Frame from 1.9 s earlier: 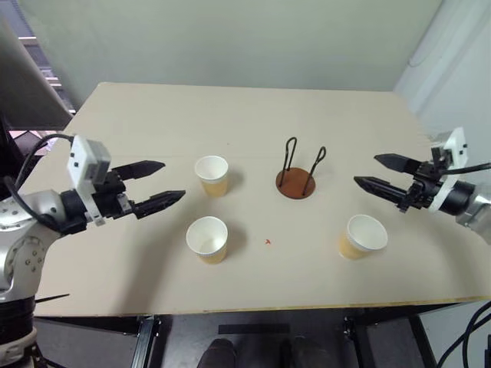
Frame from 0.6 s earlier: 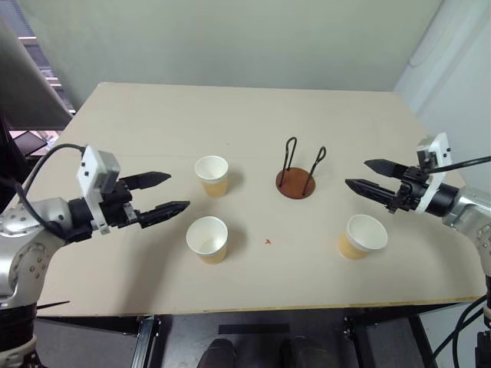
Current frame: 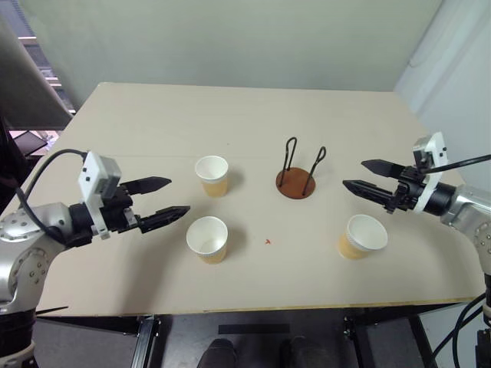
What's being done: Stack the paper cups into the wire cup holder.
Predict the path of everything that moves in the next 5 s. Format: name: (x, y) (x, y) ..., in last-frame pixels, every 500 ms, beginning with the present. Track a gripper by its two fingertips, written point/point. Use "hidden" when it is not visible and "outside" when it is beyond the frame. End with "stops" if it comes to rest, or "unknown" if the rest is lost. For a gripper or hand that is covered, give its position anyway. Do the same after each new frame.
wire cup holder with round wooden base: (298, 173) (298, 173) (298, 173) (298, 173) (293, 189) (274, 219) (268, 233) (267, 238) stops
left gripper: (172, 181)/(191, 207) (172, 176)/(190, 204) (179, 178)/(196, 206) (179, 181)/(198, 209) (184, 184)/(201, 214) (199, 198)/(211, 231) (208, 200)/(217, 235) (213, 201)/(221, 236) (219, 203)/(224, 239) (224, 205)/(228, 242) (220, 207)/(226, 242)
right gripper: (361, 163)/(342, 182) (340, 166)/(322, 183) (329, 164)/(310, 177) (315, 161)/(300, 169) (302, 178)/(296, 182) (282, 211)/(280, 215) (278, 228)/(274, 237) (287, 232)/(280, 255) (331, 229)/(324, 258) (359, 228)/(354, 264) (361, 233)/(352, 251)

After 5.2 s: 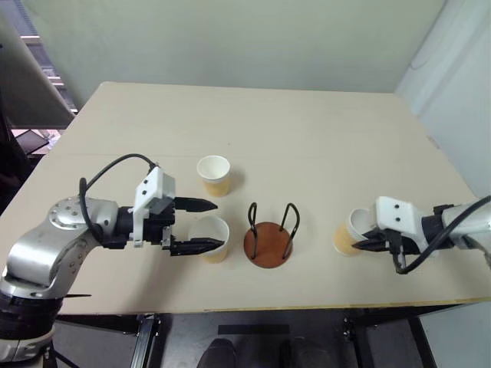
wire cup holder with round wooden base: (269, 238) (267, 238) (267, 238) (267, 238) (270, 239) (274, 239) (276, 239) stops
tan paper cup: (358, 232) (303, 174) (282, 208) (270, 232) (274, 232) (277, 232) (279, 233) (281, 233) stops
tan paper cup: (214, 176) (211, 176) (211, 176) (211, 176) (215, 175) (219, 175) (227, 152) (254, 153) (291, 192) (283, 202) (285, 214)
left gripper: (218, 207)/(225, 242) (217, 207)/(225, 242) (215, 208)/(224, 243) (212, 205)/(222, 240) (218, 187)/(221, 219) (223, 170)/(221, 198) (232, 154)/(232, 165) (255, 157)/(257, 164) (289, 196)/(291, 208) (281, 208)/(281, 219) (288, 216)/(279, 233)
right gripper: (361, 235)/(351, 245) (317, 177)/(302, 194) (292, 204)/(285, 224) (275, 201)/(287, 239) (334, 189)/(333, 230) (393, 177)/(378, 221) (396, 176)/(379, 219) (399, 174)/(381, 217) (400, 177)/(382, 219) stops

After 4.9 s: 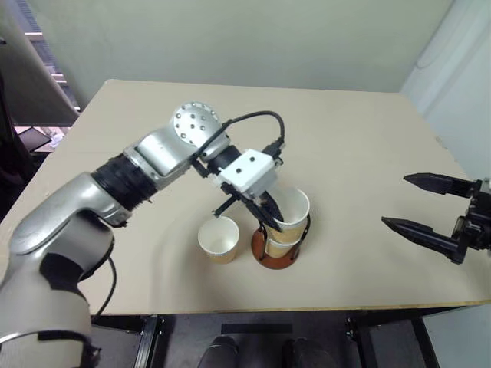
tan paper cup: (287, 215) (285, 219) (285, 225) (285, 228) stops
tan paper cup: (218, 239) (218, 239) (218, 240) (218, 240) (218, 240) (218, 237) (245, 208) (282, 187) (282, 204) (288, 214) (290, 221)
left gripper: (284, 222)/(282, 232) (270, 202)/(259, 225) (249, 184)/(233, 214) (243, 197)/(222, 230) (245, 218)/(224, 246) (240, 223)/(231, 236) (262, 186)/(261, 192) (299, 157)/(298, 164) (302, 184)/(300, 190) (310, 185)/(300, 200) (266, 173)/(257, 201)
right gripper: (403, 178)/(381, 219) (399, 181)/(378, 222) (394, 182)/(375, 222) (392, 180)/(373, 220) (393, 178)/(376, 219) (392, 178)/(375, 219) (390, 176)/(373, 216) (392, 175)/(374, 215) (395, 182)/(375, 221) (394, 184)/(373, 223) (401, 184)/(378, 216)

